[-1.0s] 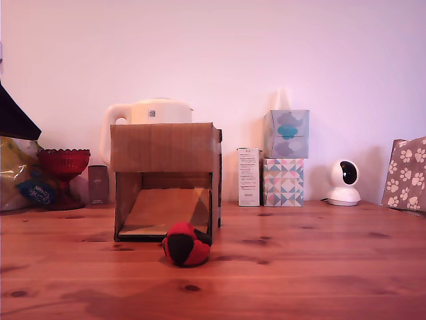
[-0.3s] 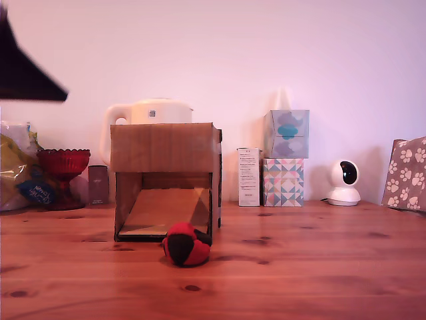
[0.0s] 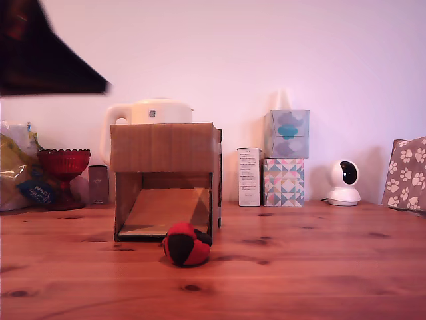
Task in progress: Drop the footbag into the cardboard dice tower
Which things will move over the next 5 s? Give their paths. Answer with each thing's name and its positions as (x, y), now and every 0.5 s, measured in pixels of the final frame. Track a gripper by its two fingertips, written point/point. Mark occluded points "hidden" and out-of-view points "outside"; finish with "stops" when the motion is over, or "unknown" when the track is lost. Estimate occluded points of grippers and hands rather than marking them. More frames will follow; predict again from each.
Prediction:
red and black footbag: (187, 245) (187, 245) (187, 245) (187, 245) (187, 245) (185, 244) (173, 167) (143, 85) (144, 68) (160, 84) (162, 150)
gripper: (107, 85)/(107, 85) (146, 143)/(146, 142) (137, 167)/(171, 161) (150, 208)/(191, 210) (174, 241)/(213, 245) (185, 249)/(199, 251) (175, 169)/(183, 167) (139, 81)/(147, 78) (143, 38)/(152, 36) (166, 62)/(173, 61) (168, 107)/(175, 106)

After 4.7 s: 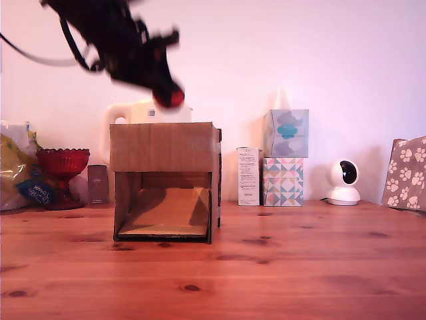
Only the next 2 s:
red and black footbag: (168, 95) (158, 186) (144, 215) (129, 228) (120, 236)
gripper: (171, 91)/(178, 89) (162, 107)/(181, 103) (159, 95)/(170, 90) (122, 78)/(122, 78) unknown

